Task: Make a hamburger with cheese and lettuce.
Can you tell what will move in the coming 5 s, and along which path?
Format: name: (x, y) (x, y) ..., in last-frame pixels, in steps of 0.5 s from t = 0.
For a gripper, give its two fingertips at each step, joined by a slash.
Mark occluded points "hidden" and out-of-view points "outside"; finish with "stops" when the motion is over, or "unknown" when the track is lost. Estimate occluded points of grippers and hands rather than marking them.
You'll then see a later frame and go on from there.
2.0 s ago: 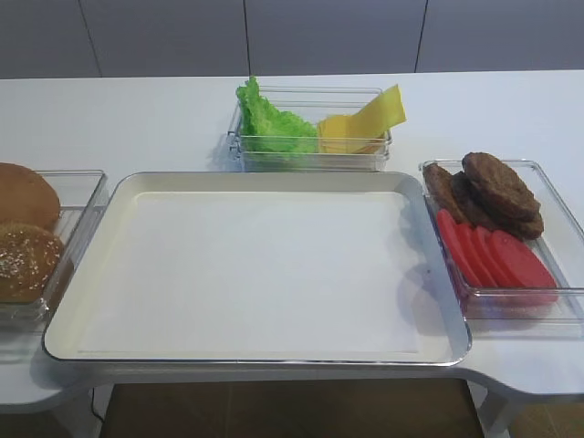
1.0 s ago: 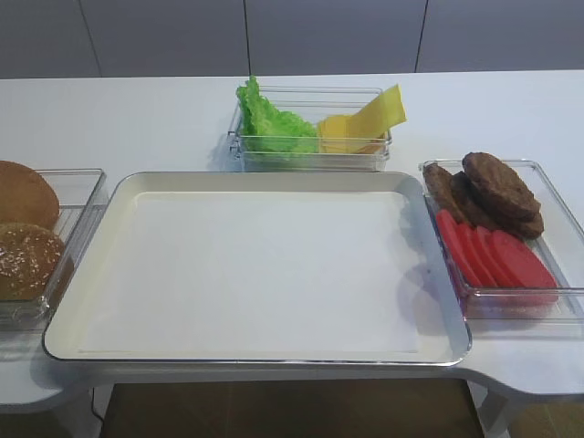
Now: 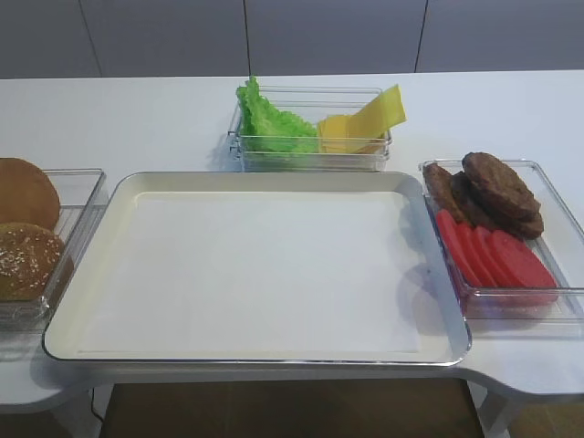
bottom bun half: hidden hidden (28, 92) (120, 117) (211, 161) (243, 188) (248, 203) (252, 212) (261, 218) (267, 224) (268, 227)
robot's left gripper: outside outside outside/(6, 73) (95, 92)/(102, 95) (205, 140)/(210, 146) (240, 169)/(243, 176) (244, 184)/(246, 192) (246, 191)/(248, 199) (255, 201)/(257, 209) (262, 210)/(264, 218) (262, 215)/(264, 223)

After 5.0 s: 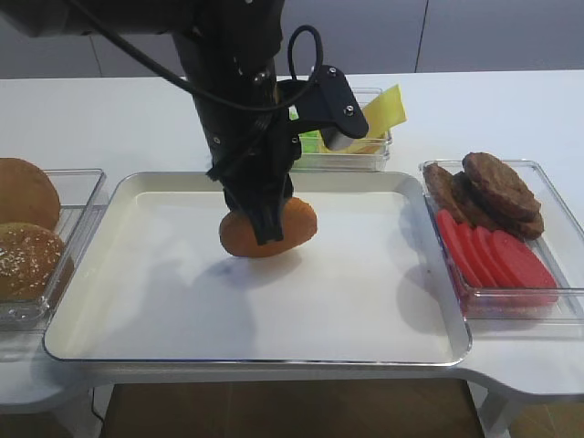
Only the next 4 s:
bottom bun half: (268, 227) (267, 242) (266, 253) stops
white paper sheet: (261, 281) (266, 272) (270, 266) stops
robot's left gripper: (262, 215)/(264, 223) (262, 218)/(269, 241) (262, 220)/(271, 247) (225, 211)/(243, 235) (218, 186)/(245, 199) (159, 84)/(193, 92) (56, 106)/(94, 118) outside outside

